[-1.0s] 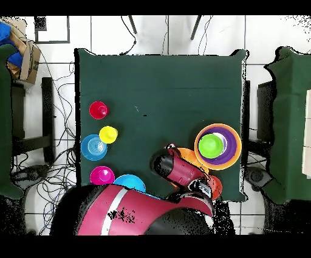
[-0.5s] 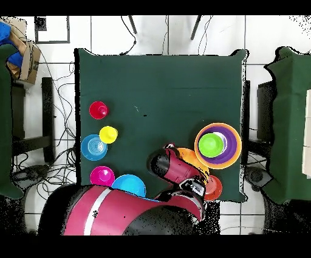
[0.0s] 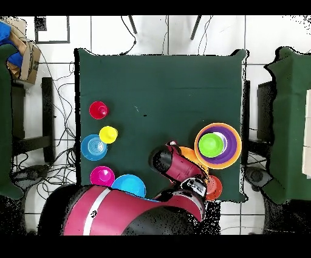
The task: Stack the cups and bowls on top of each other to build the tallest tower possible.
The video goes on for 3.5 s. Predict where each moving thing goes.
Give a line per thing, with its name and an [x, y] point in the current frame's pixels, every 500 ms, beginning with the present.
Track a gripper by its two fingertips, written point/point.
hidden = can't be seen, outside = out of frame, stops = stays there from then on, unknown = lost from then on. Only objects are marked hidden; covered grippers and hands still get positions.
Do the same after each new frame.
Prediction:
gripper: [177, 148]/[181, 154] [179, 145]/[182, 152] [178, 143]/[181, 150] [177, 141]/[181, 149] stops

